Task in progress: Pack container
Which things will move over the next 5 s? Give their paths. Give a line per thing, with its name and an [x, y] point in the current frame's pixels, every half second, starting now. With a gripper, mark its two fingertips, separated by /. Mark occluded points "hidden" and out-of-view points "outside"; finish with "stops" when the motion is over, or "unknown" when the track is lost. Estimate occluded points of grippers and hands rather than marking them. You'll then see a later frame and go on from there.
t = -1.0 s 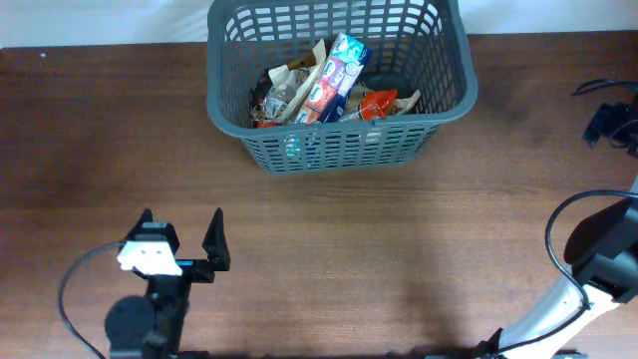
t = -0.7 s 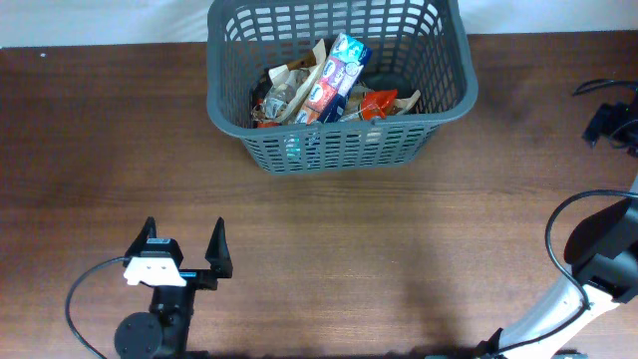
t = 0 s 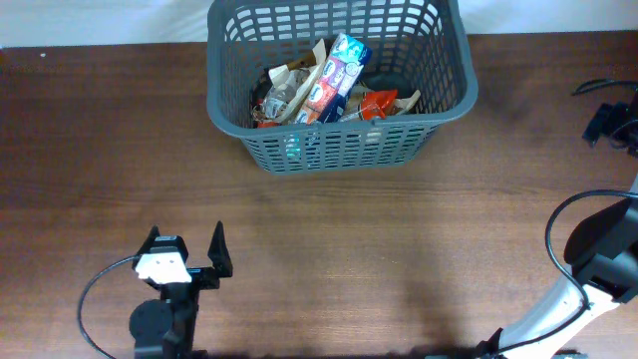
robot's right gripper: [598, 147]/outside [598, 147]/outside [598, 147]/outside [598, 147]/outside [598, 147]/outside [601, 116]/outside [600, 10]/outside outside [521, 65]/[600, 60] [490, 152]/[560, 143] [481, 184]/[548, 175]

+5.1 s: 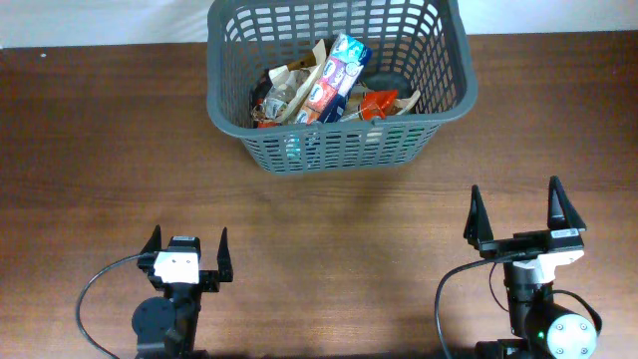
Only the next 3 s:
robot's right gripper: [479, 186]/[546, 178] [477, 198]/[542, 189] [474, 202]/[539, 195] [461, 206]/[519, 197] [448, 216]/[501, 209] stops

